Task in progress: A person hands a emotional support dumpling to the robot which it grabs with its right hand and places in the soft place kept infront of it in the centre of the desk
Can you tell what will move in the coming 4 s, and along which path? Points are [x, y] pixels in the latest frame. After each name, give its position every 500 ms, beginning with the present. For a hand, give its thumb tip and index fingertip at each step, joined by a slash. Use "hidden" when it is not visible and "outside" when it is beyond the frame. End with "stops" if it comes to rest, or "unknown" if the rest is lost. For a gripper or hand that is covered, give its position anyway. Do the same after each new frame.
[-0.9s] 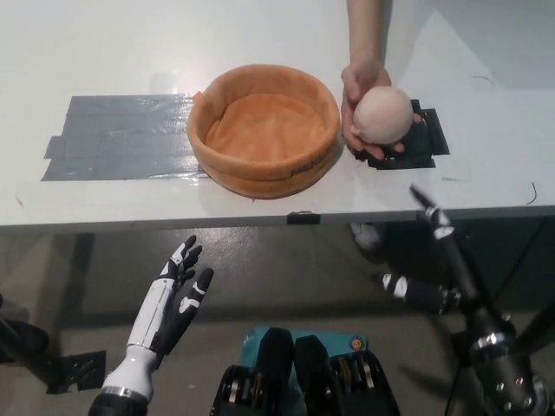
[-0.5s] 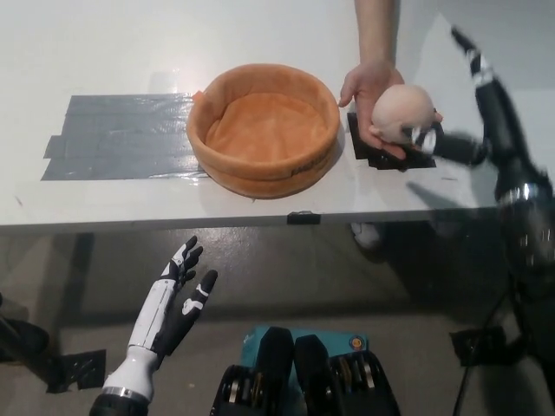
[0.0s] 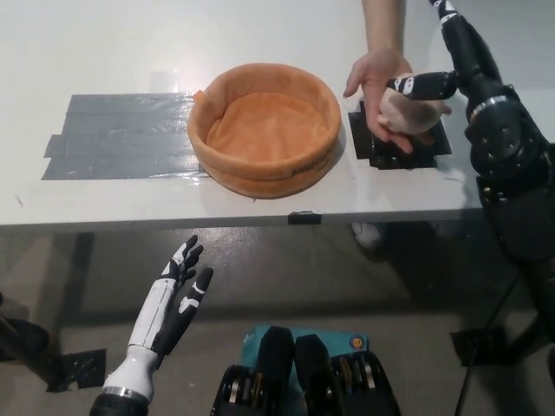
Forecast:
pale pink plush dumpling: [410, 105] [406, 107] [413, 93] [401, 43] [293, 28] [260, 89] [260, 121] [260, 133] [260, 133]
right black robot hand: [388, 83]/[422, 0] [369, 134]/[395, 54] [384, 103]/[408, 47] [376, 44]/[407, 10] [263, 32]/[294, 2] [236, 109]/[254, 40] [242, 66]/[284, 11] [321, 116]/[362, 33] [380, 227]/[417, 140]
human hand: [346, 95]/[410, 151] [347, 88]/[398, 156] [353, 76]/[387, 136] [358, 32]/[374, 76] outside outside outside outside outside

